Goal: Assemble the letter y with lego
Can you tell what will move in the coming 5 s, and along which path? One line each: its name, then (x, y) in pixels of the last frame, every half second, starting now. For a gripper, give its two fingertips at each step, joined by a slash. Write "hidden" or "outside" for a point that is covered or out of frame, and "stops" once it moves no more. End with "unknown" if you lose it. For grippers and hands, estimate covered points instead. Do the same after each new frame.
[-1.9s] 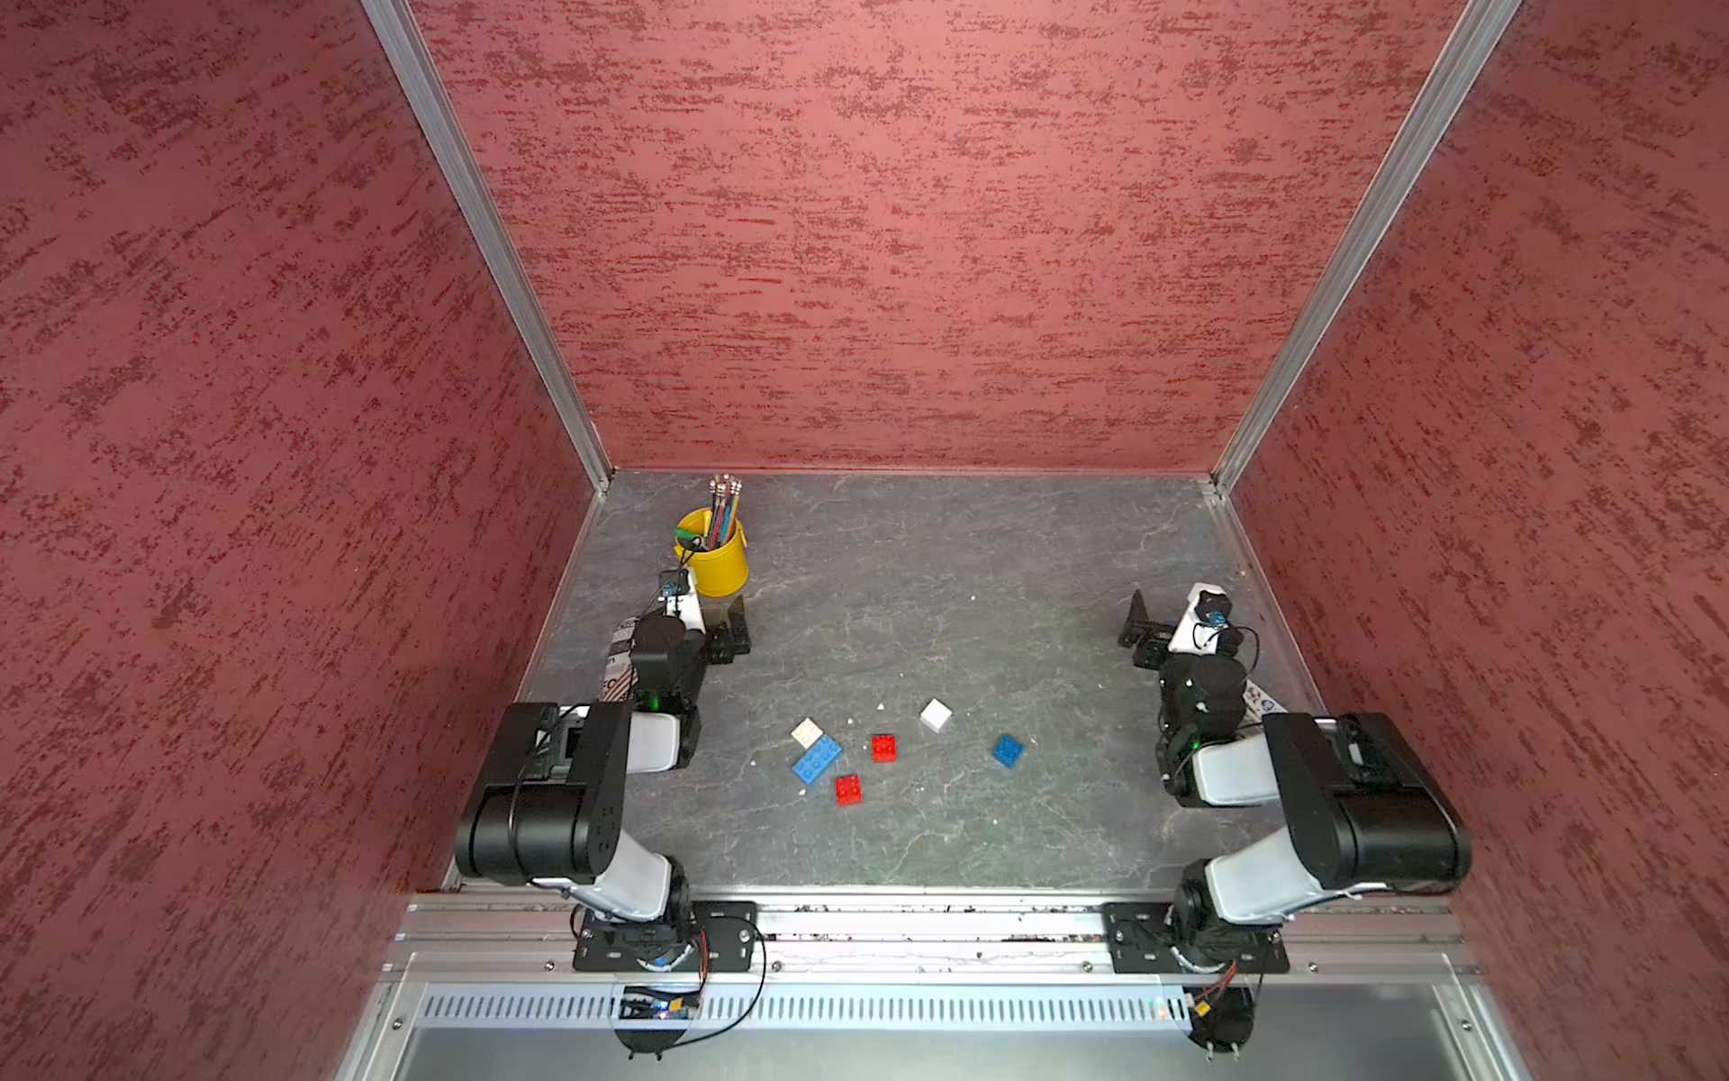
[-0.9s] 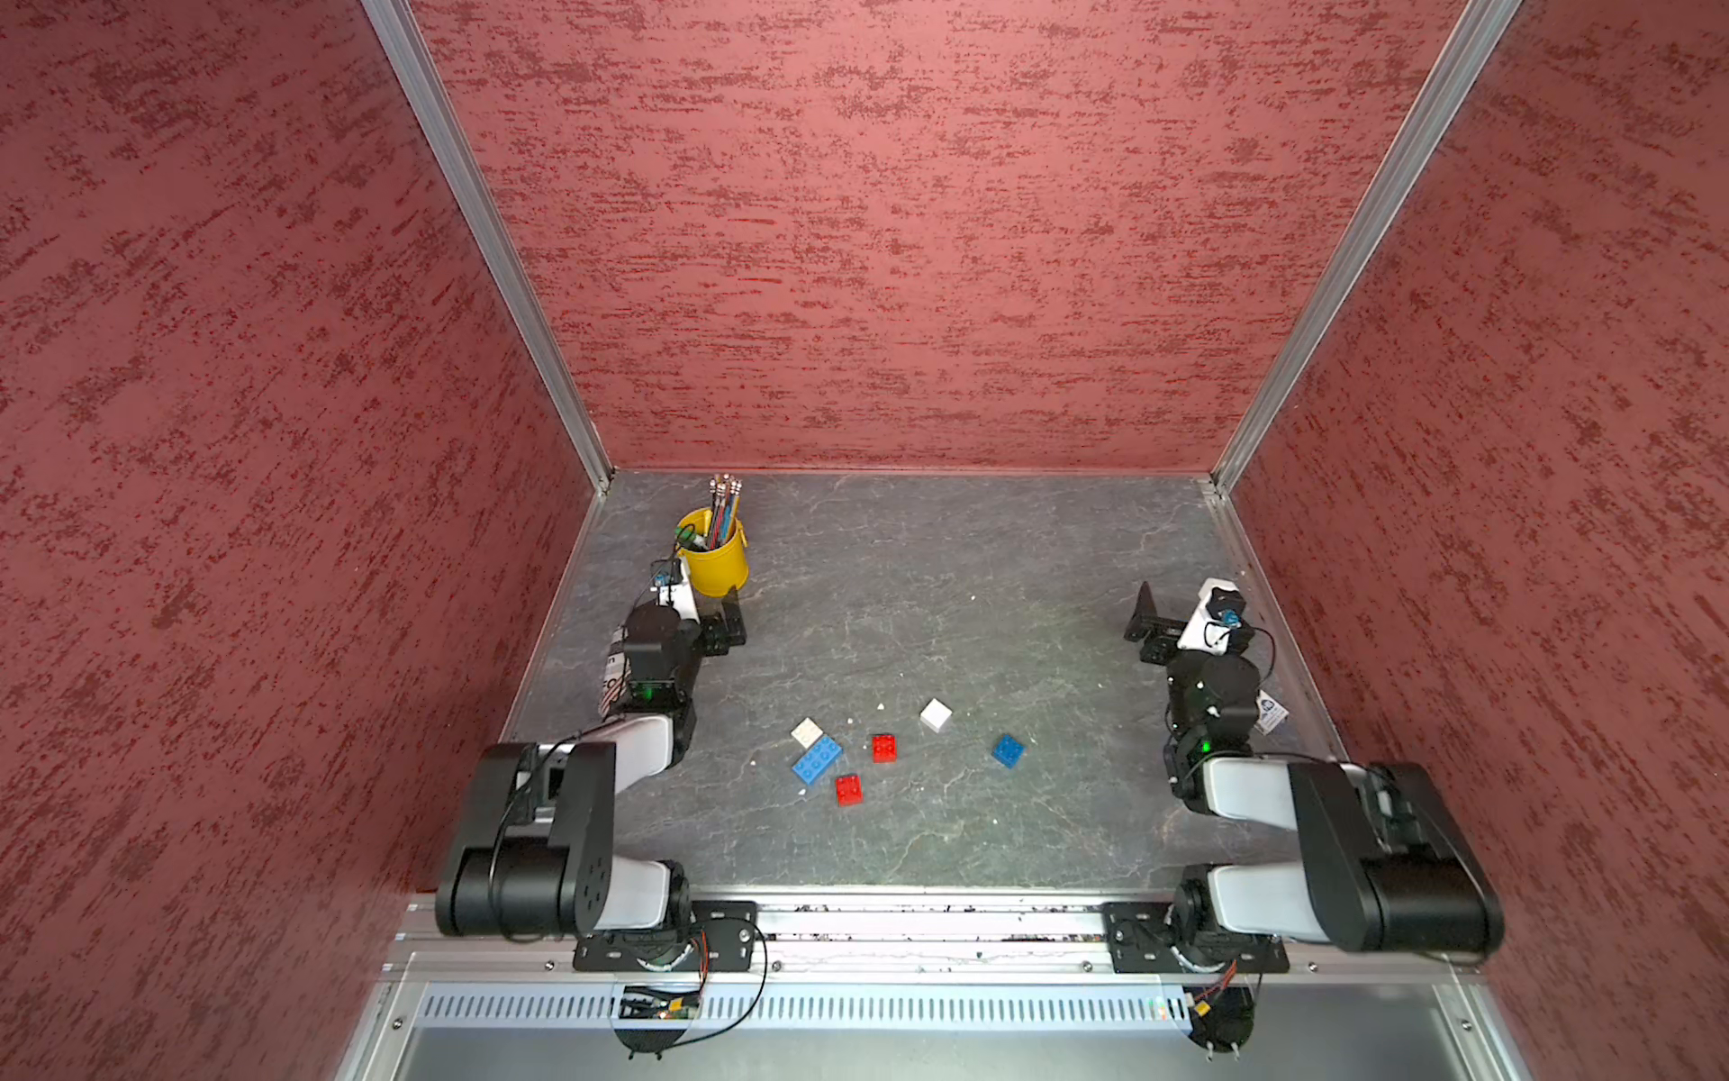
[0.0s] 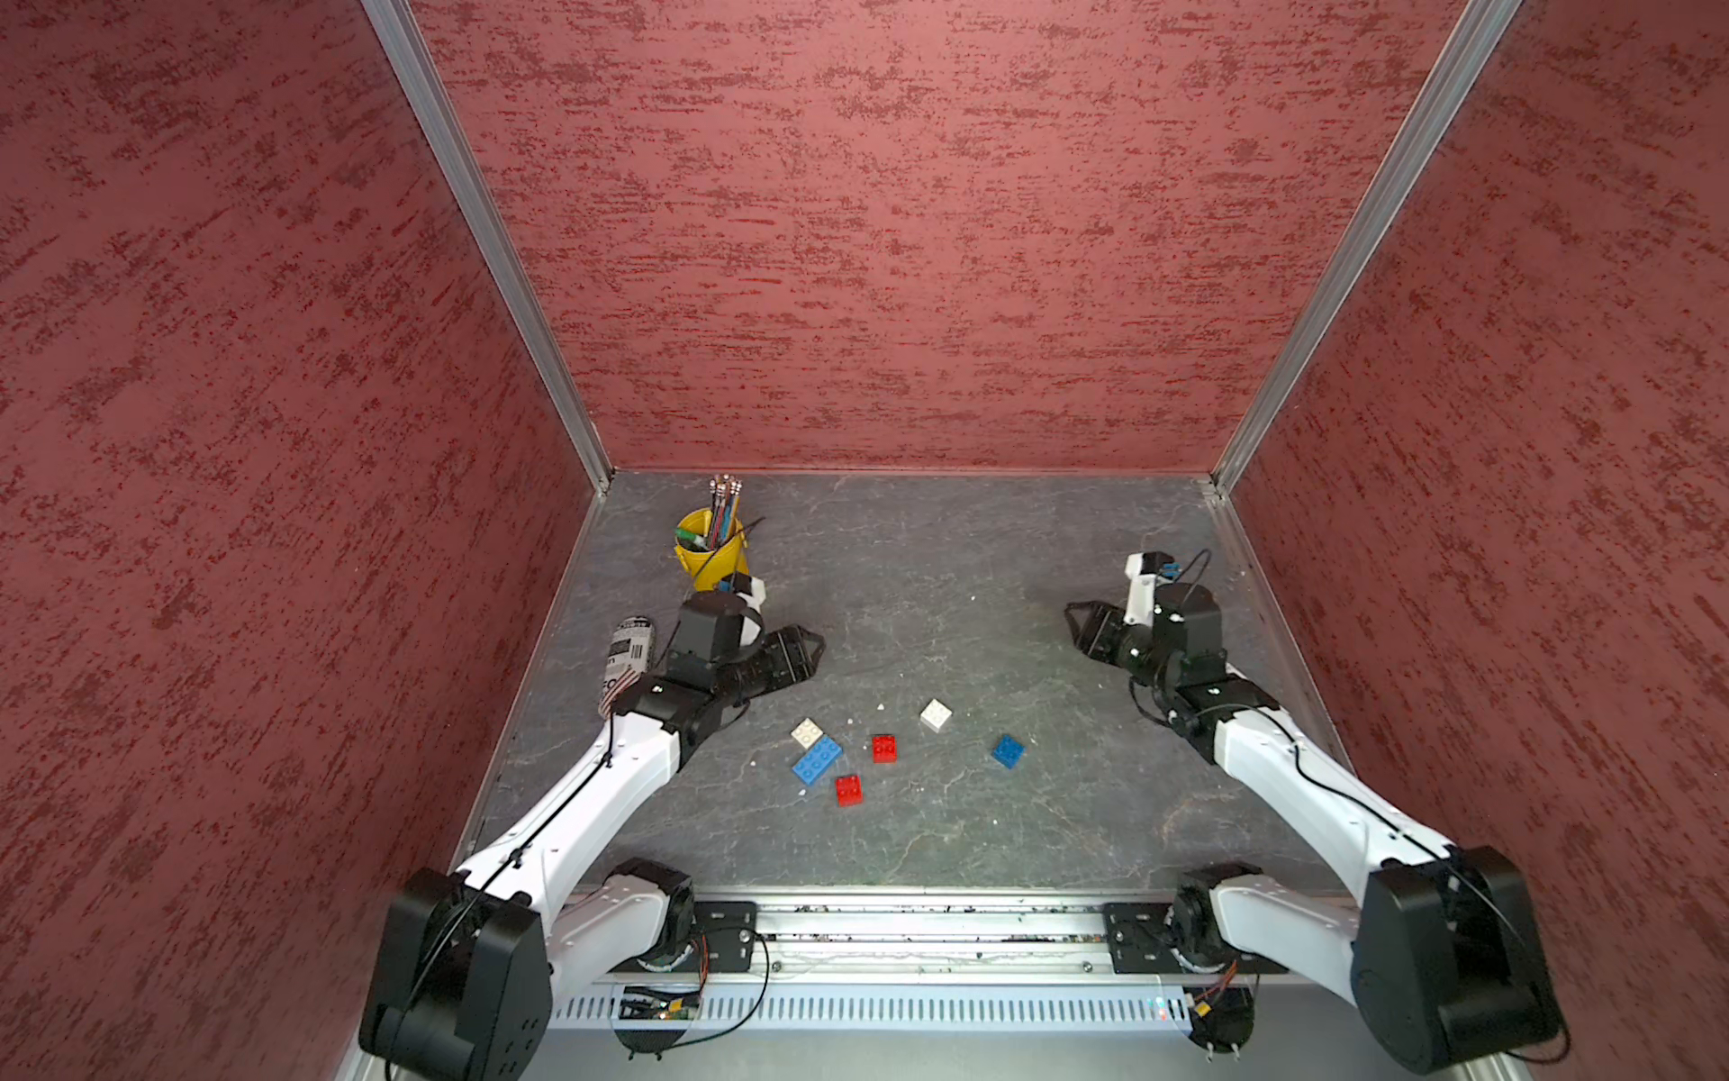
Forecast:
small white lego brick: (935, 713) (935, 713) hidden hidden hidden (962, 686) stops
robot's left gripper: (787, 656)/(823, 643) (830, 718)/(866, 707) (827, 725)/(864, 714) (827, 724)/(864, 712) (832, 722)/(869, 711) (843, 714)/(880, 705) stops
robot's right gripper: (1065, 608)/(1090, 616) (954, 681)/(983, 674) (923, 720)/(951, 703) (934, 709)/(951, 700) (946, 690)/(973, 677) (973, 704)/(1009, 692) (980, 744)/(1014, 734) (980, 765)/(1006, 755) (984, 755)/(1002, 747) (973, 701)/(991, 692) (969, 683)/(985, 673)

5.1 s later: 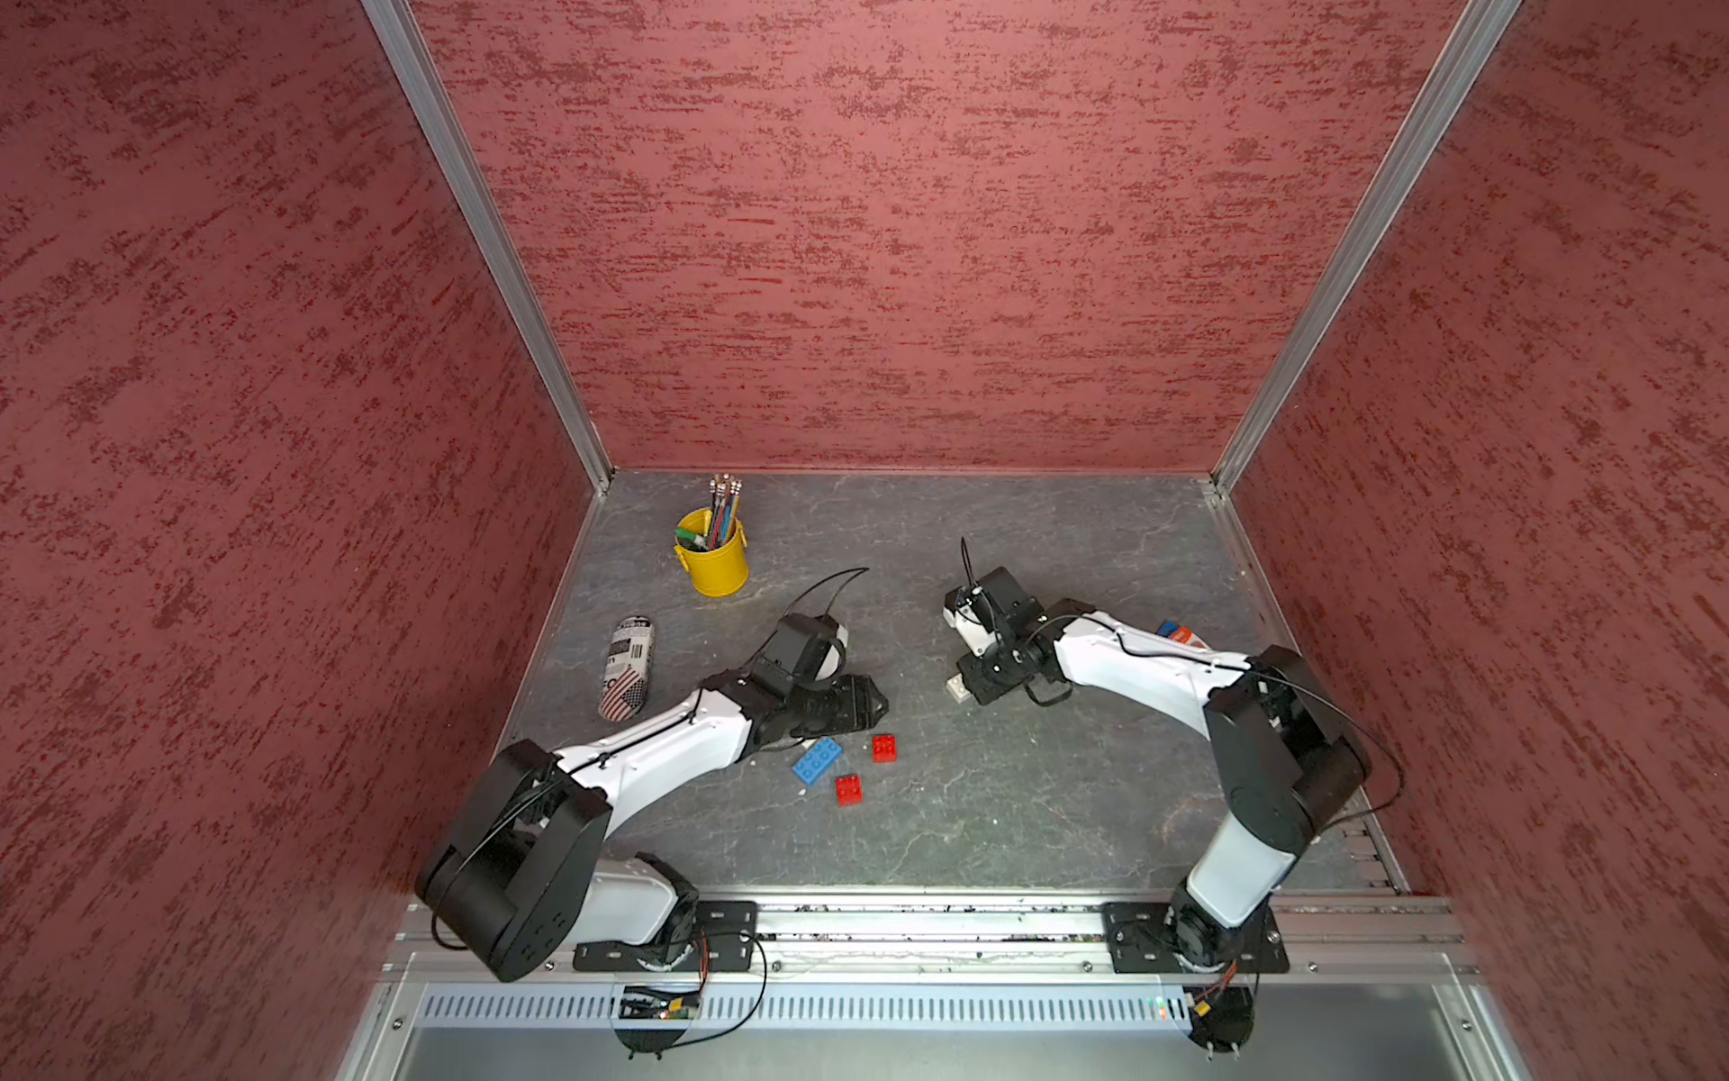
robot's left gripper: (850, 713)/(887, 707) (848, 716)/(885, 709) (848, 718)/(884, 712) (846, 721)/(883, 715) (845, 725)/(882, 718) (846, 722)/(883, 716) (845, 722)/(882, 716) (844, 723)/(881, 717) (840, 723)/(878, 717) (811, 745)/(854, 734) (802, 792)/(846, 773)
robot's right gripper: (967, 684)/(983, 675) (964, 689)/(980, 680) (962, 692)/(976, 682) (959, 694)/(974, 683) (961, 693)/(977, 684) (960, 693)/(977, 685) (959, 691)/(976, 683) (955, 673)/(974, 664) (952, 663)/(980, 650) stops

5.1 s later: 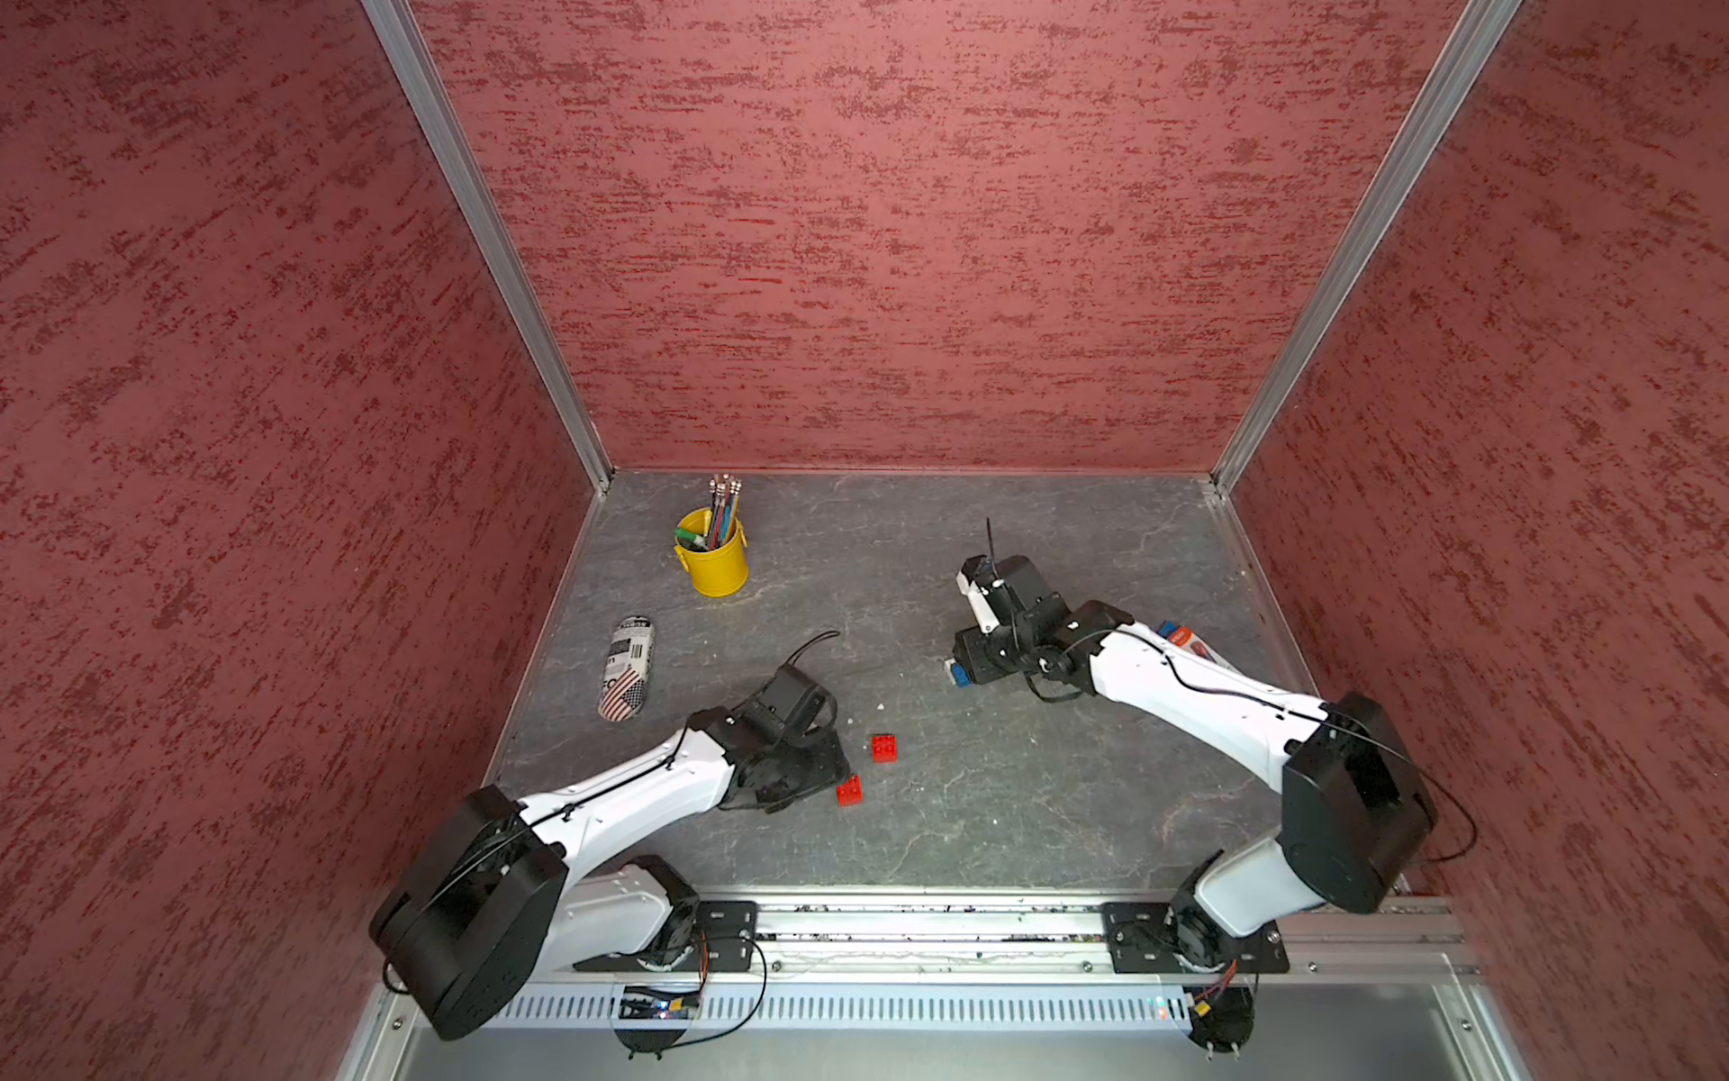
robot's left gripper: (804, 789)/(848, 770) (828, 751)/(871, 738) (836, 707)/(878, 696) (866, 713)/(907, 705) (872, 709)/(913, 702) (842, 709)/(884, 700) (785, 732)/(826, 715) (781, 738)/(821, 719) (776, 737)/(816, 718) (782, 732)/(821, 713) (799, 729)/(837, 712)
robot's right gripper: (956, 654)/(986, 644) (967, 670)/(996, 661) (966, 670)/(995, 662) (966, 669)/(995, 663) (969, 661)/(998, 656) (957, 680)/(986, 678) (891, 742)/(923, 738) (865, 742)/(897, 741) (879, 744)/(899, 743) (885, 735)/(904, 733) (916, 683)/(935, 683)

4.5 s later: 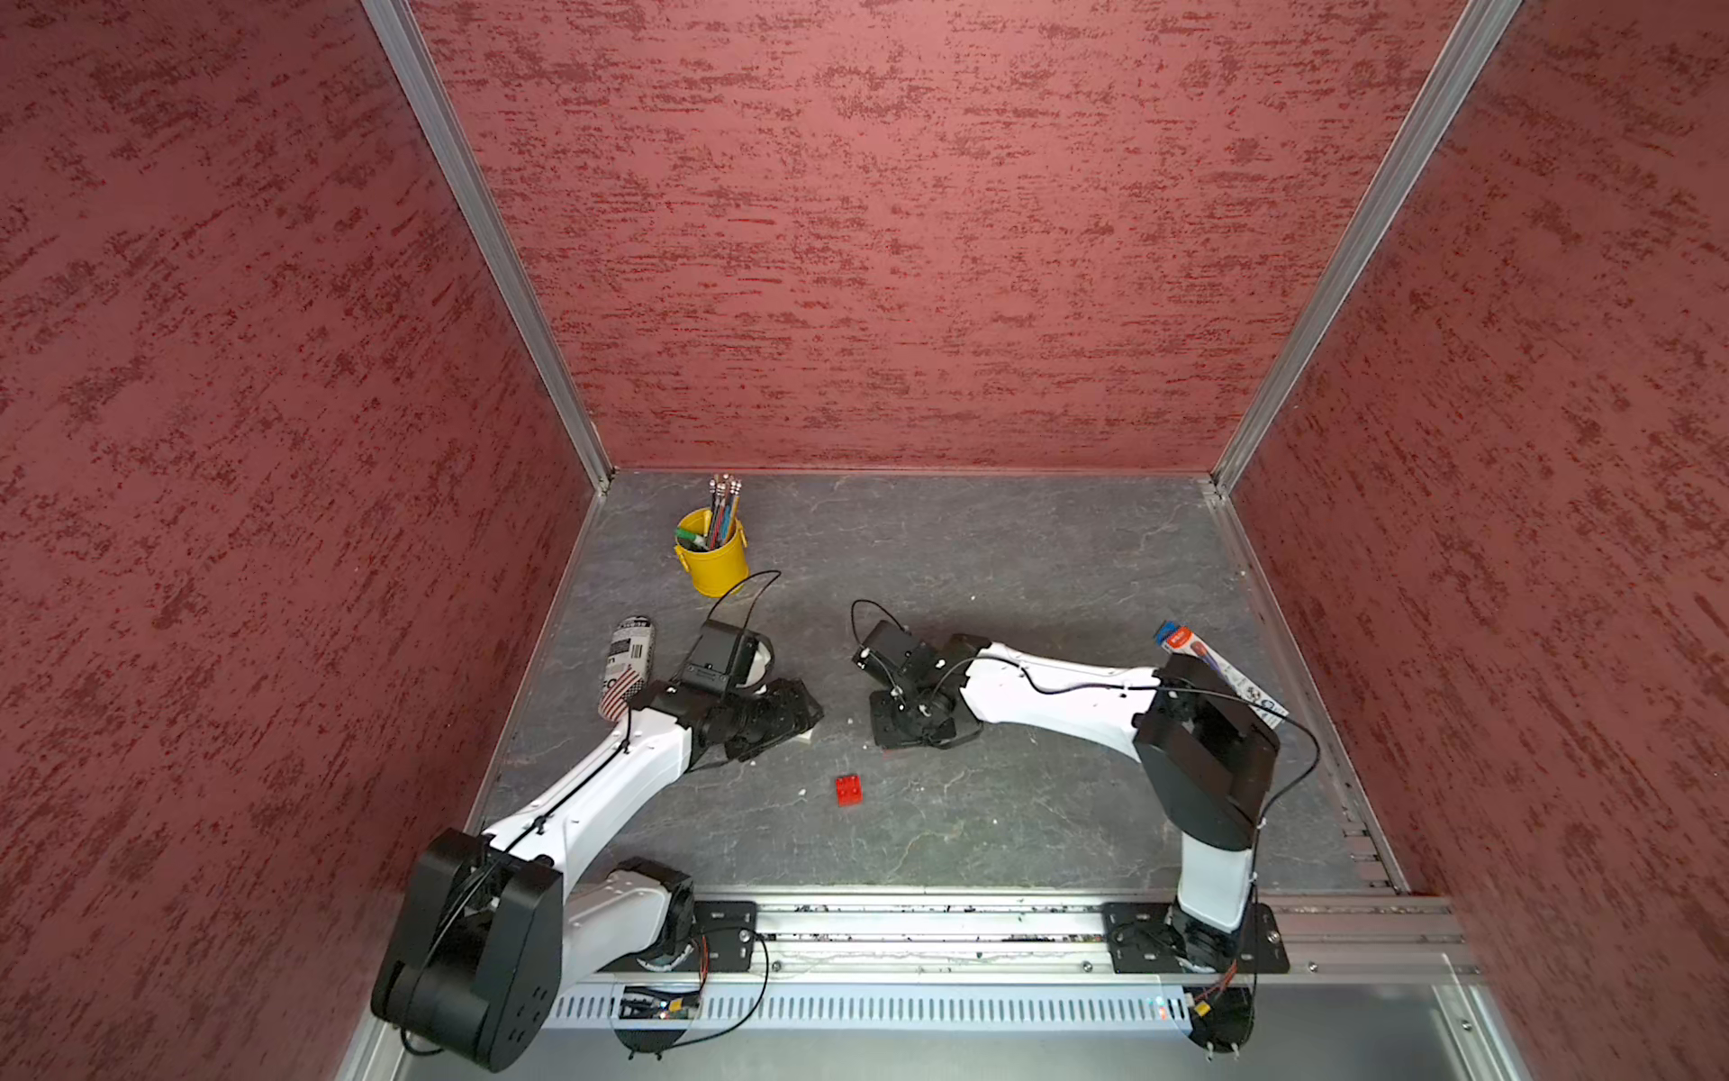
robot's left gripper: (782, 732)/(821, 713) (799, 728)/(837, 711) (800, 728)/(838, 710) (800, 728)/(838, 711) (800, 728)/(838, 711) (799, 727)/(837, 710) (798, 729)/(836, 712) (804, 734)/(842, 719) (817, 774)/(857, 761) (835, 798)/(872, 787) (835, 795)/(862, 787)
robot's right gripper: (886, 732)/(905, 730) (917, 682)/(936, 682) (915, 693)/(933, 692) (913, 696)/(931, 696) (913, 695)/(931, 695) (911, 697)/(930, 696) (911, 696)/(930, 695) (904, 688)/(935, 688) (898, 716)/(920, 707) (923, 739)/(945, 729) (929, 732)/(949, 722)

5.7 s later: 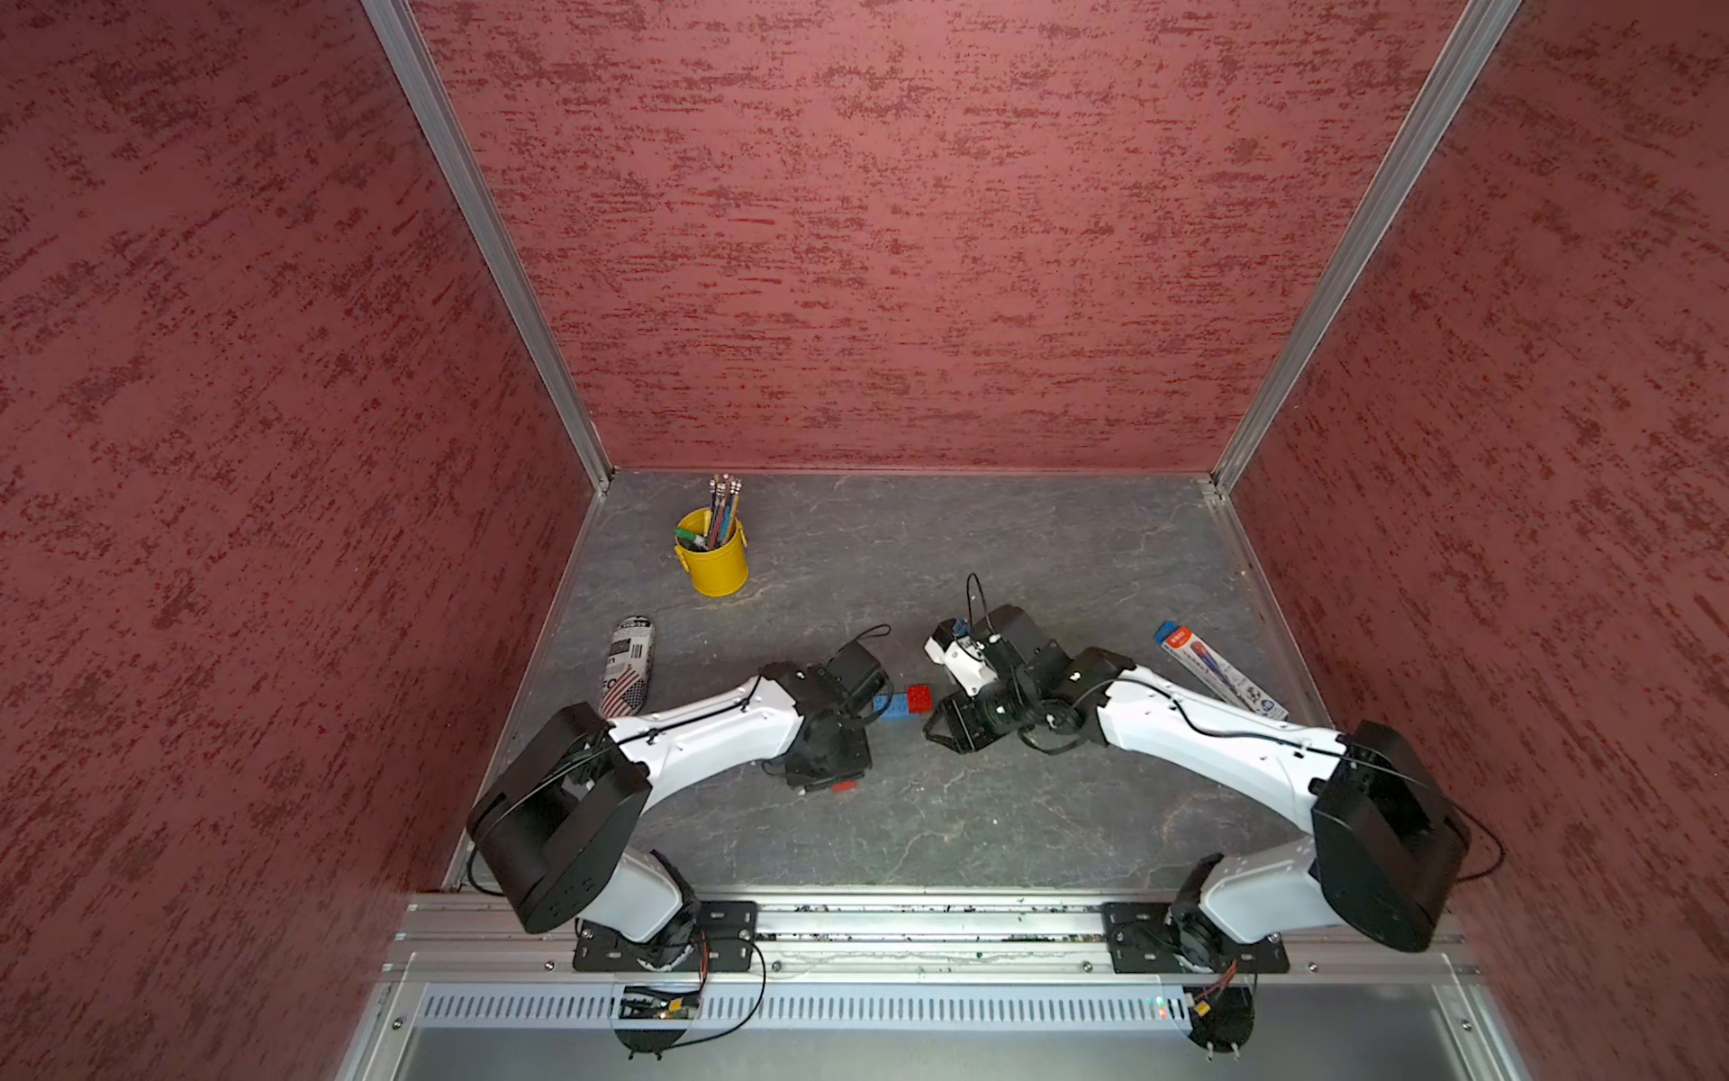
small red lego brick: (846, 781) (855, 708) (869, 704) (875, 705) (874, 705) (873, 705) (873, 705) (871, 692) (868, 674) stops
robot's left gripper: (832, 778)/(852, 772) (845, 699)/(863, 694) (864, 698)/(882, 693) (868, 705)/(887, 701) (862, 706)/(880, 702) (865, 706)/(884, 703) (865, 706)/(884, 704) (861, 688)/(880, 687) (854, 665)/(883, 666) (828, 668)/(868, 667) (778, 730)/(827, 720)

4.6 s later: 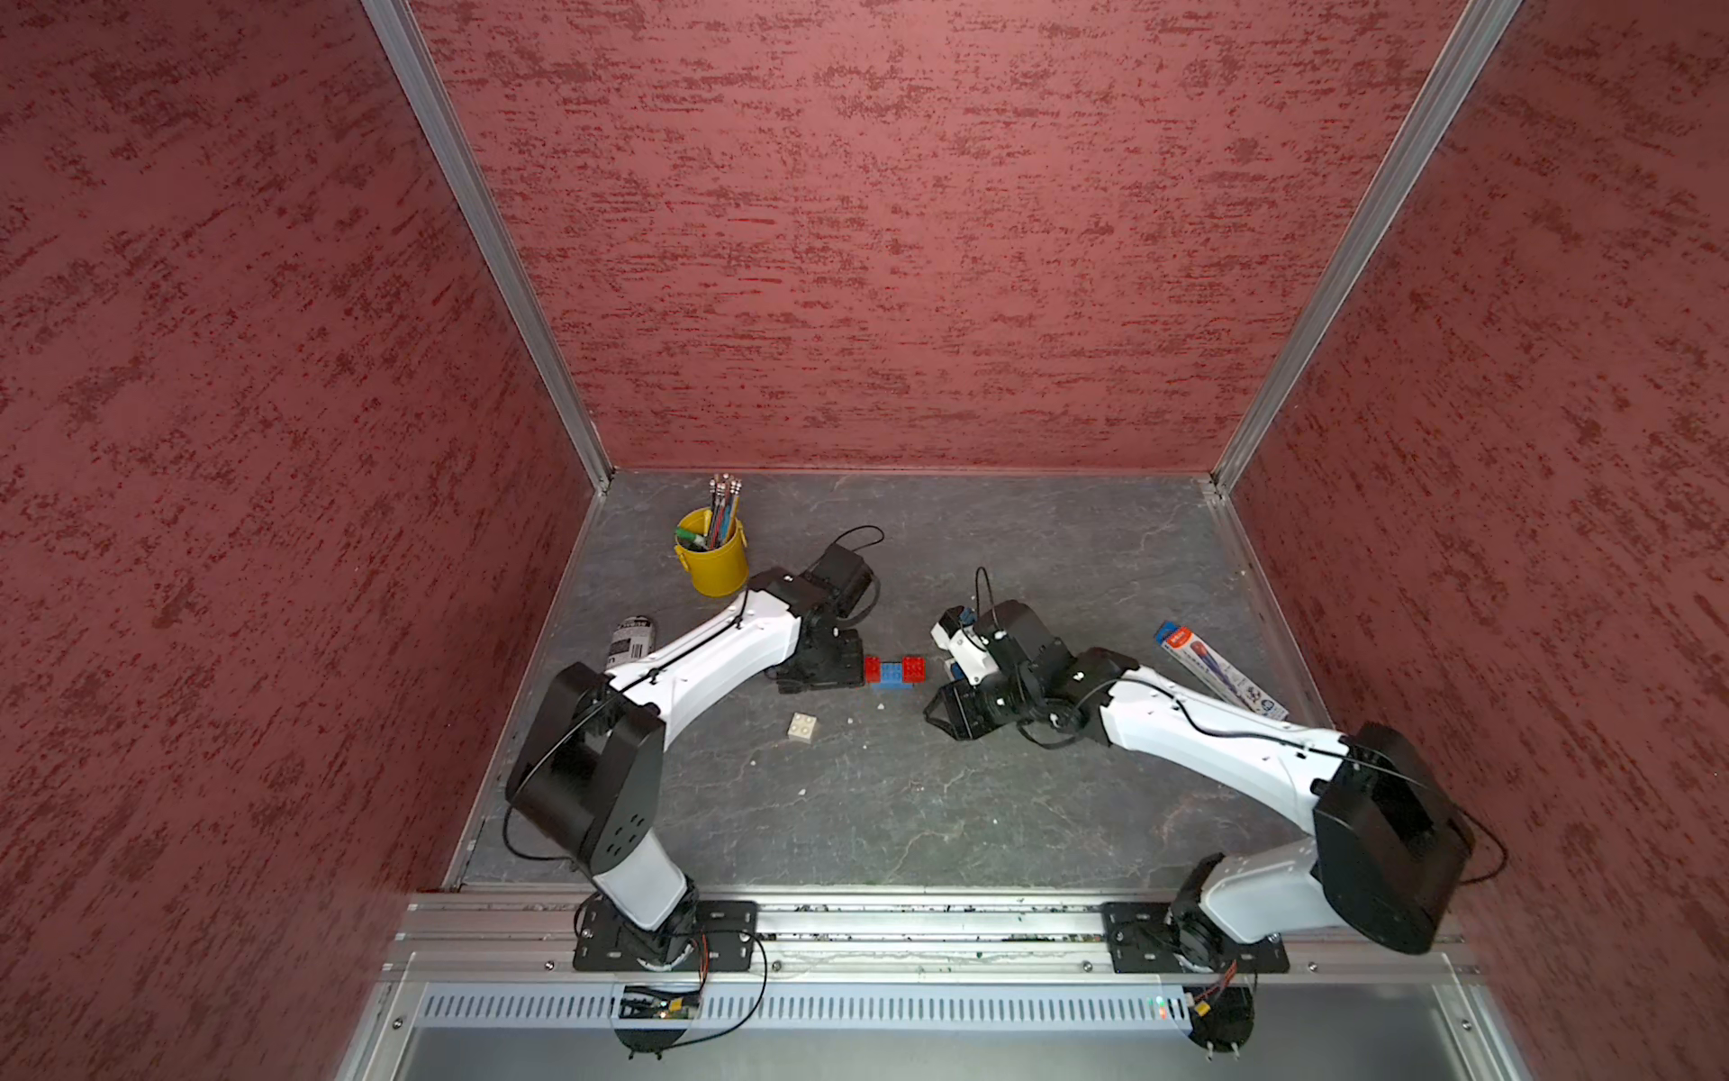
small cream-white lego brick: (802, 727) (802, 727) hidden hidden hidden hidden (846, 722) stops
robot's left gripper: (807, 683)/(850, 679) (784, 730)/(830, 720) (823, 725)/(843, 724) (834, 724)/(871, 725) (817, 735)/(857, 736) (803, 733)/(848, 727) (788, 738)/(831, 728) (784, 745)/(827, 734) (783, 751)/(826, 740) (782, 758)/(825, 745) (780, 767)/(820, 750)
robot's right gripper: (926, 715)/(950, 705) (919, 711)/(943, 700) (920, 711)/(943, 700) (915, 685)/(939, 676) (899, 647)/(928, 639) (879, 656)/(908, 649) (874, 685)/(907, 675) (864, 673)/(896, 655) (875, 694)/(900, 675) stops

